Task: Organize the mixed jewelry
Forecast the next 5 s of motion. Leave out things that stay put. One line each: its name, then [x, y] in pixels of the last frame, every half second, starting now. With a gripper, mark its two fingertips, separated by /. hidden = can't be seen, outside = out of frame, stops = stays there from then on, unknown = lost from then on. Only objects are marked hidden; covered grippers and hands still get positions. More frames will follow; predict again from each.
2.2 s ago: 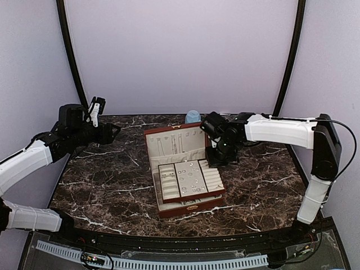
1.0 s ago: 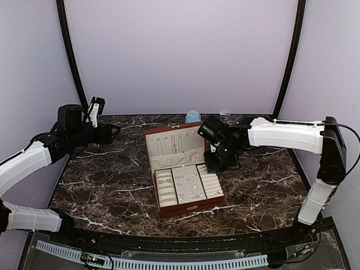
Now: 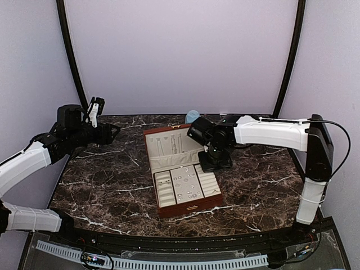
cream jewelry tray with rings and earrings: [186, 184] [186, 184] [185, 183] [183, 182] [182, 182] [180, 181] [177, 179] stops
brown leather jewelry box: [181, 170] [181, 170] [180, 170] [178, 169] [177, 168] [174, 167] [173, 165] stops
robot's left gripper: [107, 126]/[119, 129] [107, 126]/[119, 129] [107, 126]/[119, 129] [107, 126]/[119, 129] [107, 126]/[119, 129] [108, 126]/[120, 129] [123, 130]/[133, 134] [123, 131]/[133, 135] [122, 130]/[133, 135] [121, 130]/[132, 134] [118, 127]/[129, 131]
robot's right gripper: [211, 168]/[211, 168] [211, 166]/[211, 166] [209, 166]/[210, 166] [206, 166]/[207, 166] [205, 165]/[206, 165] [202, 164]/[203, 164] [199, 163]/[200, 163] [198, 163]/[201, 163] [197, 164]/[205, 162] [200, 165]/[208, 165] [204, 169]/[216, 169]

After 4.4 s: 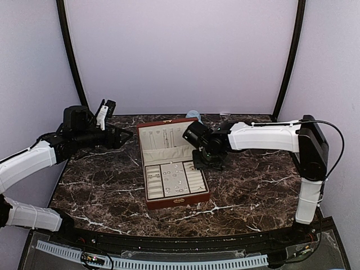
brown leather jewelry box: [172, 163] [172, 163] [172, 163] [172, 163] [172, 163] [173, 168] [174, 175] [176, 182] stops
robot's left gripper: [121, 130]/[132, 134] [118, 127]/[129, 131] [123, 120]/[134, 122] [130, 118]/[140, 116] [139, 122]/[147, 121] [142, 132]/[147, 132] [146, 152]/[146, 153] [146, 160]/[151, 166] [154, 185]/[158, 189] [155, 188]/[159, 191] [159, 168]/[171, 174]
robot's right gripper: [200, 165]/[207, 164] [202, 169]/[214, 169] [209, 146]/[225, 152] [190, 114]/[203, 116] [183, 117]/[191, 117] [185, 128]/[191, 128] [197, 142]/[200, 141] [197, 146]/[206, 146] [188, 175]/[192, 175] [189, 184]/[192, 184] [187, 176]/[198, 173]

